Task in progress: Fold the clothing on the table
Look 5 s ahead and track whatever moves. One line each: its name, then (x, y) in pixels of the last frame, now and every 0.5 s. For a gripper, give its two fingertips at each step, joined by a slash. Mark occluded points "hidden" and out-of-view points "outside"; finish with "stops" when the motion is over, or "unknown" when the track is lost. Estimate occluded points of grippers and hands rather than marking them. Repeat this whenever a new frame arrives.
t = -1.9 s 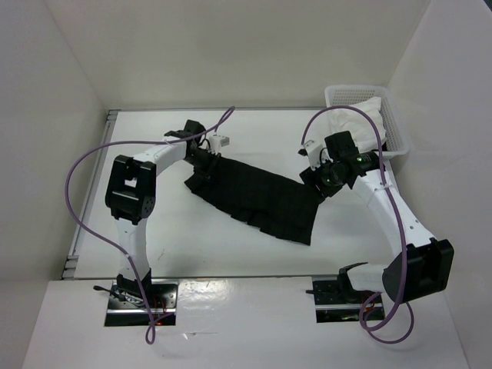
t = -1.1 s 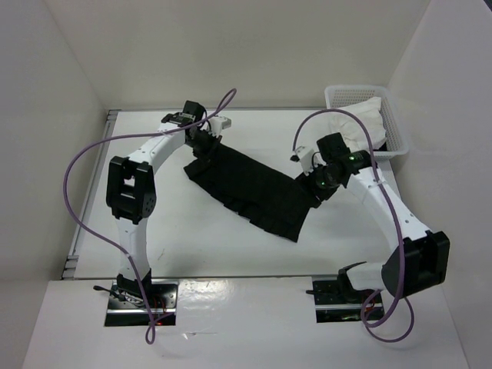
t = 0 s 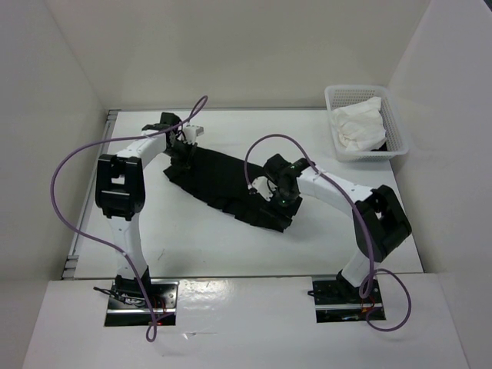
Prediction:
black pleated skirt: (231, 188) (228, 188) (228, 188) (227, 188) (227, 188) (226, 188) (222, 187) stops
robot's left gripper: (194, 173)/(194, 173) (192, 174)/(192, 174) (192, 174)/(192, 174) (192, 175)/(192, 175) (191, 175)/(191, 175) (189, 175)/(189, 175) (183, 167)/(183, 167) (178, 163)/(179, 163) (168, 155)/(173, 157) (167, 166)/(181, 171) (170, 163)/(182, 168)
robot's right gripper: (284, 227)/(290, 215) (276, 222)/(282, 211) (276, 228)/(283, 217) (274, 227)/(281, 216) (272, 227)/(279, 216) (272, 227)/(279, 215) (272, 227)/(279, 215) (272, 227)/(279, 215) (272, 227)/(279, 216) (275, 215)/(285, 202) (287, 202)/(300, 190)

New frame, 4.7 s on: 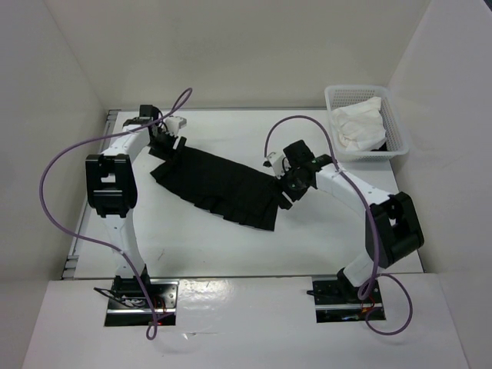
black pleated skirt: (219, 186) (220, 187) (229, 192) (236, 197) (239, 200) (241, 201) (244, 202) (246, 203) (243, 202) (236, 198) (231, 196)
robot's left gripper: (168, 159)/(182, 165) (175, 172)/(177, 173) (181, 184)/(182, 184) (186, 204)/(197, 203) (173, 170)/(185, 176) (177, 173)/(189, 179) (187, 176)/(196, 182) (198, 192)/(198, 192) (191, 192)/(191, 192) (184, 192)/(184, 192) (180, 191)/(180, 191)
robot's right gripper: (281, 206)/(293, 193) (286, 202)/(300, 190) (285, 202)/(299, 191) (286, 206)/(300, 194) (289, 204)/(303, 193) (302, 198)/(318, 188) (302, 199)/(318, 189) (302, 199)/(318, 189) (299, 199)/(315, 190) (291, 196)/(305, 191) (293, 191)/(306, 187)

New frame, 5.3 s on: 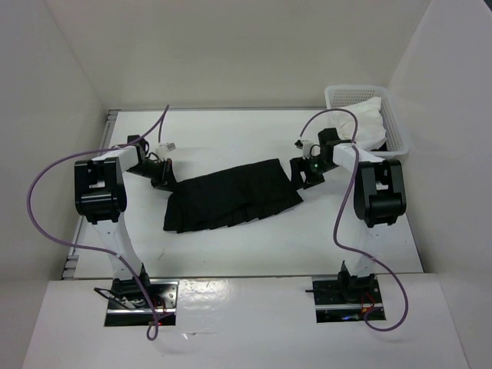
black pleated skirt: (231, 196) (231, 196) (231, 197) (230, 197) (229, 196) (232, 184) (223, 189) (218, 196) (215, 196) stops
robot's left gripper: (180, 191)/(180, 191) (180, 192)/(180, 192) (180, 191)/(180, 191) (180, 191)/(180, 191) (180, 192)/(180, 192) (185, 178)/(185, 178) (192, 184)/(192, 184) (192, 184)/(192, 184) (192, 185)/(192, 185) (178, 182)/(187, 181) (133, 166)/(154, 166)
robot's right gripper: (290, 191)/(303, 188) (285, 189)/(297, 187) (279, 193)/(288, 191) (276, 196)/(281, 195) (280, 194)/(280, 194) (269, 163)/(269, 163) (230, 170)/(230, 170) (210, 194)/(210, 194) (189, 201)/(196, 188) (203, 205)/(209, 188) (322, 173)/(344, 164)

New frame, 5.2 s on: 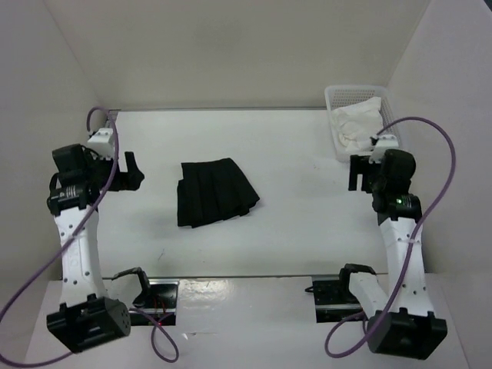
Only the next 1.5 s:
robot's left gripper: (117, 174)/(143, 175) (105, 187)/(131, 184) stops
robot's right gripper: (353, 176)/(381, 175) (377, 176)/(407, 183) stops

